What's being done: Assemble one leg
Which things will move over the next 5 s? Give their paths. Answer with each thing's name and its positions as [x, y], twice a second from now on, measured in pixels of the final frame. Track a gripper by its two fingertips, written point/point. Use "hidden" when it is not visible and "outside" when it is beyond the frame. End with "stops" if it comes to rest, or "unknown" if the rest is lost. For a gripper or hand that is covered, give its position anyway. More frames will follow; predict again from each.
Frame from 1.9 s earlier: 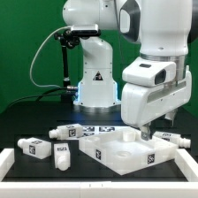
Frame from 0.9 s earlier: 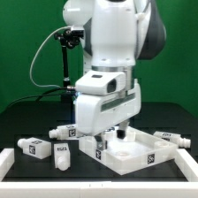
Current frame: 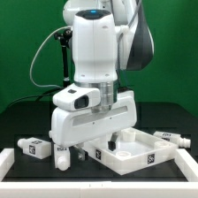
white square tabletop: [127, 150] [127, 150] [129, 150] [125, 154] [133, 159] [141, 164] [147, 167] stops
gripper: [85, 159]/[108, 151] [88, 158]/[105, 153] [92, 156]/[94, 155] [84, 156]/[86, 156] [100, 166]/[103, 165] [100, 165]/[102, 165] [101, 170]/[103, 170] [93, 168]/[111, 167] [106, 130]/[139, 127] [120, 127]/[151, 125] [129, 122]/[155, 118]

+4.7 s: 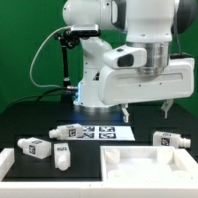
white table leg with tags: [170, 140] [170, 140] [170, 140] [170, 140] [167, 140] [157, 139] [138, 134] [133, 134] [134, 136] [135, 138] [136, 138]
gripper: [130, 122]/[158, 118] [134, 123]/[159, 118] [162, 128]/[176, 122] [166, 137]/[176, 130] [165, 145]/[174, 138] [155, 142]/[157, 138] [133, 136]/[130, 132] [138, 138]/[130, 135] [139, 139]/[129, 136] [143, 139]/[127, 136] [146, 135]/[121, 130]

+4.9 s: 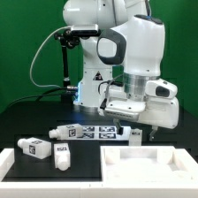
gripper: [147, 139]/[122, 134] [145, 128]/[124, 122] [146, 133]/[139, 125] [142, 133]/[144, 125] [126, 126]/[149, 123] [128, 126]/[155, 125] [126, 134]/[154, 134] [122, 129]/[150, 130] [125, 131]/[152, 133] [126, 138]/[152, 139] [134, 139]/[145, 139]

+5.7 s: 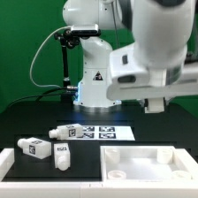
white table leg with tags: [155, 104] [156, 117] [170, 118] [176, 123] [181, 130] [183, 141] [182, 151] [182, 156] [180, 156] [180, 156] [182, 156]
gripper: [148, 106]/[162, 105] [151, 115]/[165, 113] [164, 116]/[179, 114] [171, 119]/[187, 117] [171, 123]/[187, 121] [175, 138]/[191, 135] [173, 148]/[189, 146] [174, 152]/[190, 150] [166, 153]/[196, 148] [160, 152]/[196, 146] [169, 152]/[194, 148]

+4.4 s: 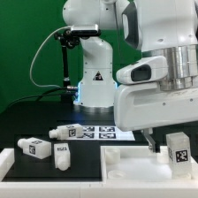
gripper: [159, 152]/[196, 146] [167, 152]/[195, 148] [174, 150]/[191, 150] [178, 149]/[191, 153] [174, 148]/[196, 153] [172, 144]/outside [165, 150]/outside [174, 150]/[196, 150] [177, 148]/[192, 152] [184, 149]/[193, 154] [168, 143]/outside

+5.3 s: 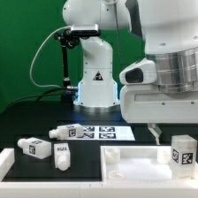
gripper: [165, 145]/outside [164, 155]/[196, 149] [173, 153]/[190, 152] [178, 151]/[193, 155] [178, 151]/[192, 156] [167, 150]/outside [168, 159]/outside [176, 156]/[193, 155] [178, 155]/[194, 158] [179, 154]/[195, 160] [166, 154]/outside

